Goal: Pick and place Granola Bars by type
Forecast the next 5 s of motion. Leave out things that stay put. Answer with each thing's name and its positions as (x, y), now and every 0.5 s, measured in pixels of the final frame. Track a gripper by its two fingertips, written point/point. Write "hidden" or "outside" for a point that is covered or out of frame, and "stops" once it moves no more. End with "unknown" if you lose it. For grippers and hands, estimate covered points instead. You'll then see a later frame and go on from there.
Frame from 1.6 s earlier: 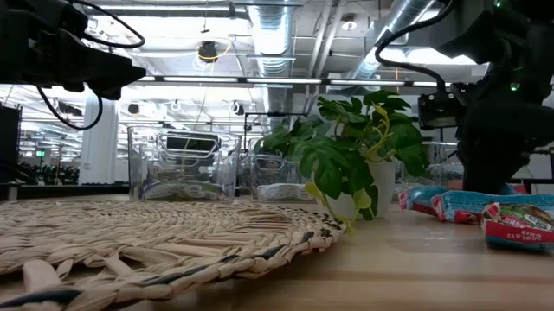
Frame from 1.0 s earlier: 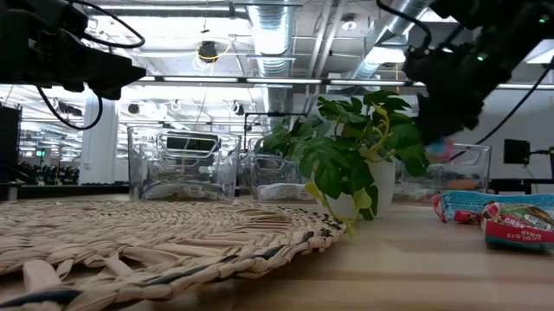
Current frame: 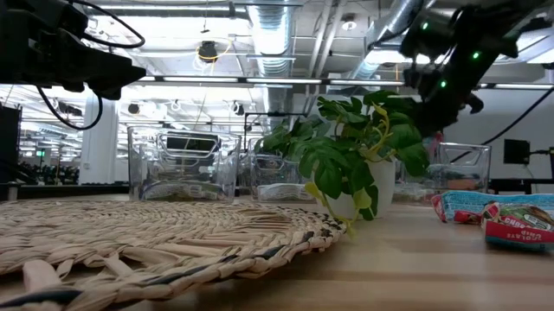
blue and red granola bar: (408, 142) (418, 170) (426, 192) stops
blue and red granola bar: (499, 207) (499, 207) (499, 207) (499, 207) (499, 207) (499, 207) (491, 203) (477, 194) (437, 161) (389, 125) (390, 124)
robot's right gripper: (414, 140)/(415, 140) (412, 153)/(420, 151) (391, 125)/(407, 125) (409, 94)/(407, 110) (505, 148)/(488, 165) outside outside (538, 212)/(535, 213) (431, 166)/(432, 167) (384, 116)/(386, 117) (407, 127)/(409, 127)

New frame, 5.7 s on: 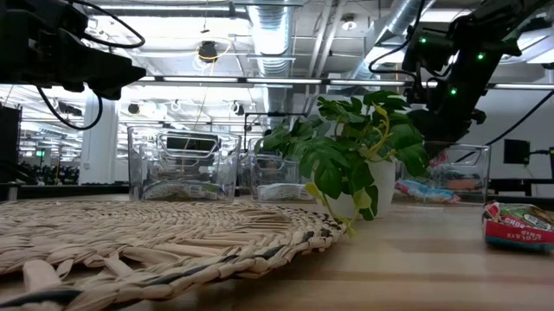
blue and red granola bar: (414, 160) (417, 172) (421, 184) (422, 188) stops
red chocolate chip granola bar: (521, 225) (521, 225) (521, 225) (521, 225) (521, 225) (521, 225) (521, 225) (521, 225) (540, 228) (485, 190) (433, 42)
robot's right gripper: (425, 159)/(428, 158) (413, 147)/(426, 144) (402, 101)/(406, 110) (484, 123)/(456, 134) (537, 150)/(473, 146) (547, 161)/(476, 151) outside/(477, 187) outside/(482, 210) (544, 235)/(506, 225) (483, 194)/(478, 193) outside

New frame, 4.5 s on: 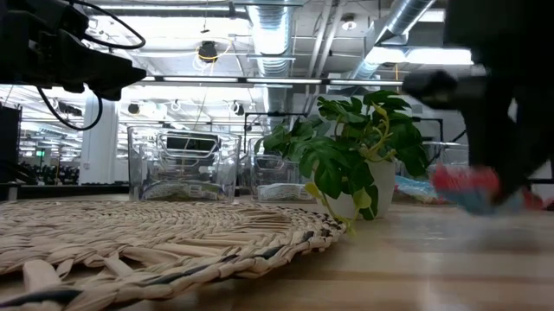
red chocolate chip granola bar: (485, 190) (433, 42) (366, 13) (344, 67) (381, 121) (401, 130) (414, 183) (415, 186) stops
robot's right gripper: (483, 194)/(478, 193) outside outside (327, 66)/(328, 66) (381, 115)/(382, 114) (397, 125)/(398, 125) (396, 126)/(402, 125) (368, 88)/(371, 92) (439, 14)/(415, 33) outside outside

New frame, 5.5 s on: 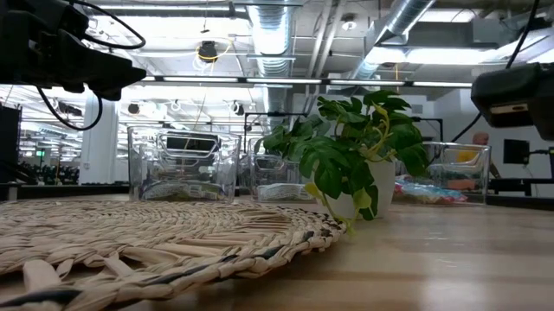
blue and orange granola bar: hidden hidden hidden (424, 1) hidden (265, 37) (272, 68) (280, 106) (287, 134) (291, 154) (295, 174)
robot's right gripper: outside outside outside outside outside (268, 28)/(268, 30) (291, 83)/(293, 83) (288, 109)/(290, 109) (292, 126)/(295, 125) (288, 112)/(295, 113) (316, 8)/(305, 39)

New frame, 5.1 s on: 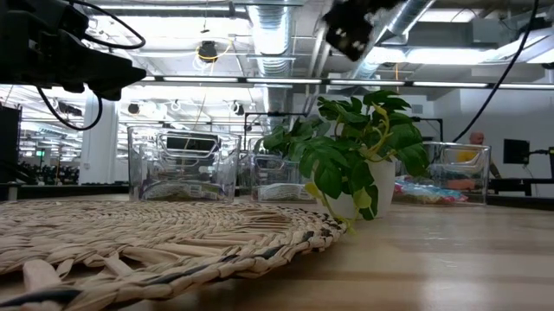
blue and orange granola bar: hidden hidden hidden hidden hidden hidden hidden (469, 105) (336, 67) (224, 57) (265, 105)
robot's right gripper: outside/(331, 18) outside outside outside outside outside outside outside (278, 18)/(278, 18) (207, 42)/(207, 42) (270, 110)/(270, 110)

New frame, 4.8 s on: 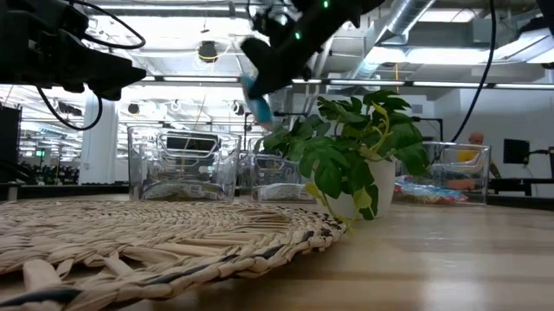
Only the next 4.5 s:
blue and orange granola bar: (256, 98) (277, 115) (279, 142) (280, 170) (280, 175) stops
robot's right gripper: (253, 95)/(253, 95) (276, 115)/(277, 115) (273, 117)/(281, 116) (263, 19)/(250, 50) outside/(435, 26) outside outside outside outside outside

